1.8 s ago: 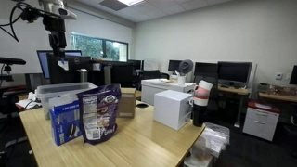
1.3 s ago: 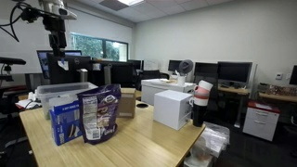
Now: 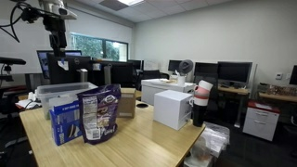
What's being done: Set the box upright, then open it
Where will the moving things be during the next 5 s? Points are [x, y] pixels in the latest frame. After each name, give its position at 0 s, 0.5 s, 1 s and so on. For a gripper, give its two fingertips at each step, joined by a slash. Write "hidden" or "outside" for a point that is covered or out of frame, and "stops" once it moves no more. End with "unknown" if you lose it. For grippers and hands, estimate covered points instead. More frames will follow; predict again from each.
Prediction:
gripper: [63, 57]/[58, 57] [63, 59]/[58, 59] [66, 62]/[61, 62] [71, 65]/[66, 66] [77, 69]/[73, 71] [83, 70]/[81, 74] [90, 66]/[89, 70] [92, 69]/[91, 74] [93, 72]/[93, 78] [97, 73]/[98, 77] [101, 74]/[103, 78]

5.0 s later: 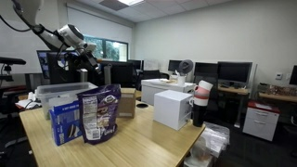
brown cardboard box: [110, 103] [110, 103] [110, 103] [110, 103] [111, 104] [114, 106] [115, 106] stops
gripper: [101, 74]/[103, 78] [101, 74]/[103, 79] [102, 79]/[105, 84] [105, 83]/[108, 87] [109, 86]/[110, 88] [111, 89]/[112, 89] [110, 89]/[111, 91] [110, 87]/[112, 91] [113, 88]/[114, 93] [115, 90]/[115, 94] [118, 91]/[118, 93]

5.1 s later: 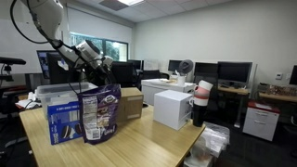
gripper: [119, 91]/[119, 92] [119, 91]/[119, 92] [119, 94]/[118, 94] [120, 97]/[120, 97] [120, 100]/[120, 100] [121, 100]/[118, 101] [121, 94]/[116, 94] [118, 93]/[112, 91] [114, 95]/[109, 91] [113, 97]/[108, 91] [112, 101]/[107, 95]

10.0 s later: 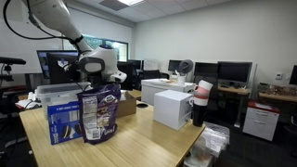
gripper: [116, 105]/[111, 97] [114, 104]/[111, 95] [112, 102]/[111, 92] [112, 102]/[111, 91] [112, 100]/[111, 90] [113, 99]/[109, 90] [117, 92]/[109, 87] [120, 84]/[110, 81] [117, 81]/[106, 78] [116, 86]/[103, 84] [119, 91]/[106, 92]

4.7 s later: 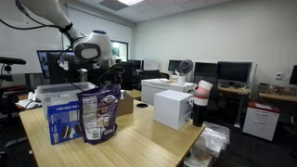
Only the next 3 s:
gripper: [118, 89]/[105, 88] [123, 90]/[110, 92] [128, 82]/[117, 87] [122, 78]/[114, 84] [113, 72]/[108, 79] [96, 67]/[97, 73] [86, 63]/[88, 67]

